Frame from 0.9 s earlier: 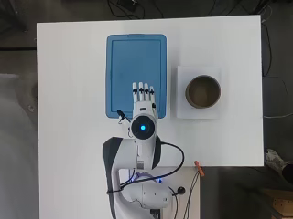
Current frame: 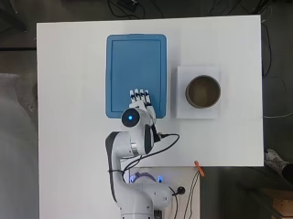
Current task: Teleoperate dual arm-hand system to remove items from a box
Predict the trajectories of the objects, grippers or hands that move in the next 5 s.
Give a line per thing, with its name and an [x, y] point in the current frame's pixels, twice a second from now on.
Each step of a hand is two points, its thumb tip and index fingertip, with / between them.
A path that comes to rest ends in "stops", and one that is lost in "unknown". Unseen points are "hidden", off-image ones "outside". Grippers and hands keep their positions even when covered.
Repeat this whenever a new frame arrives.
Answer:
blue plastic lid: [136, 76] [137, 76] [135, 69] [138, 53] [149, 8] [150, 2] stops
red and white snack packet: hidden hidden hidden hidden [133, 72] hidden hidden [138, 67] [176, 81] [208, 94] [207, 93]
five-fingered robot hand: [129, 115]/[131, 91] [135, 116]/[136, 103] [137, 108]/[133, 98] [143, 82]/[140, 71] [135, 65]/[142, 34] [128, 78]/[130, 62] [129, 75]/[132, 65] [135, 72]/[139, 64] [170, 81]/[175, 71] [183, 87]/[187, 73] [165, 84]/[168, 67]

